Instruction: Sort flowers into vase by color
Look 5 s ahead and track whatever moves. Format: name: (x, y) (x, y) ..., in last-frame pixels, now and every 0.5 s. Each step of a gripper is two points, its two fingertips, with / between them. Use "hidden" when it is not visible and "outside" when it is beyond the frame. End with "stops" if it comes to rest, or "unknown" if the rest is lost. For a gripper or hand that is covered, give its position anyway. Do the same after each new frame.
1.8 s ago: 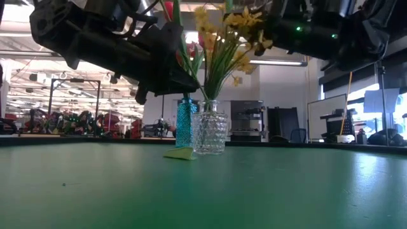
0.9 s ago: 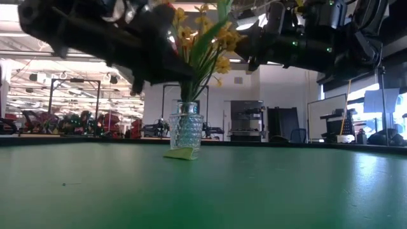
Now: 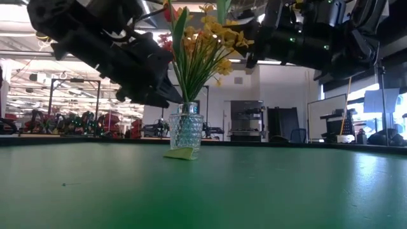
clear textured glass vase: (186, 129) (187, 129) (191, 128) (195, 129) (204, 129) (205, 128) (208, 128) stops
yellow flower bunch: (202, 51) (200, 51) (199, 51) (203, 49) (208, 44) (210, 41) (211, 40) (217, 38) stops
robot's left gripper: (168, 106)/(181, 102) (176, 112)/(187, 112) (188, 113)/(200, 113) (191, 112)/(197, 112) (197, 110)/(197, 110) (196, 107)/(196, 107) (190, 86)/(190, 86) (178, 73)/(178, 73) (177, 73)/(177, 73) (173, 76)/(174, 76) (166, 72)/(166, 72)
robot's right gripper: (216, 33)/(216, 33) (211, 33)/(211, 33) (211, 35)/(211, 35) (211, 36)/(211, 36) (210, 35)/(210, 35) (209, 51)/(209, 51) (210, 58)/(210, 58) (214, 59)/(212, 63) (228, 39)/(222, 53) (258, 38)/(252, 50) (359, 42)/(341, 63)

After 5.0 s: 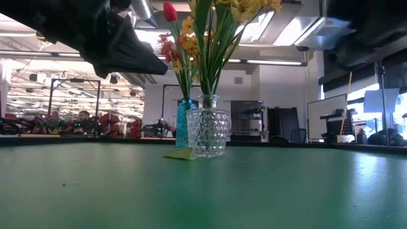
red blossom sprig: hidden hidden hidden hidden hidden (328, 13) (305, 13) (284, 14) (279, 12) stops
robot's left gripper: (166, 72)/(166, 72) (132, 62)/(132, 61) (127, 51)/(126, 50) outside outside outside outside outside outside outside outside
robot's right gripper: (359, 42)/(341, 63) outside outside outside outside outside outside outside outside stops

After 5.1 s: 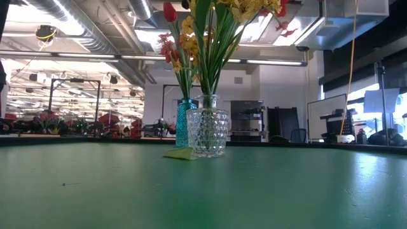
robot's left gripper: outside outside outside (216, 3)/(216, 3) outside outside outside outside outside outside outside
robot's right gripper: outside outside outside outside outside outside outside (275, 32)/(273, 39) (258, 19)/(253, 31) outside outside

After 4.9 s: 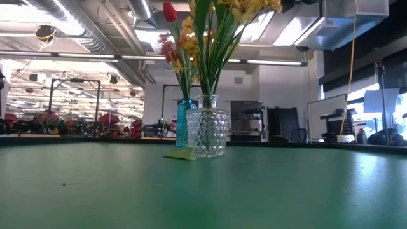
robot's left gripper: outside outside outside outside outside outside (154, 30)/(158, 24) (153, 88)/(158, 84) (178, 99)/(187, 95) (181, 107)/(190, 105) (181, 110)/(189, 109)
robot's right gripper: outside outside outside outside outside outside (232, 21)/(232, 21) (229, 48)/(229, 48) (225, 53)/(225, 53) stops

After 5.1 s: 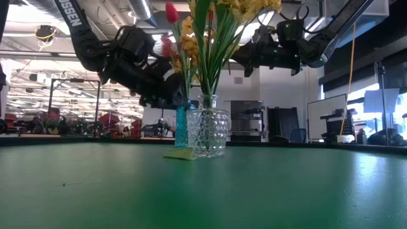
blue glass vase: (185, 124) (187, 125) (187, 125) (187, 125) (187, 125) (177, 89) (166, 43) (160, 17) (145, 9) (118, 10) (109, 11)
robot's left gripper: (178, 113)/(188, 112) (174, 117)/(186, 115) (175, 111)/(187, 108) (184, 118)/(197, 116) (188, 126)/(199, 126) (182, 104)/(193, 104) (168, 49)/(177, 43) outside (160, 5)/outside (152, 8)/outside outside
robot's right gripper: (226, 52)/(226, 52) (226, 52)/(226, 52) (226, 51)/(226, 51) (226, 51)/(226, 51) (227, 50)/(227, 50) (236, 18)/(236, 18) outside outside outside outside outside

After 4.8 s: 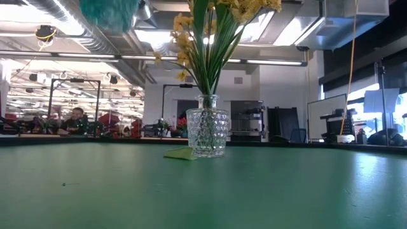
robot's left gripper: (145, 3)/outside outside outside outside outside outside outside outside outside outside outside

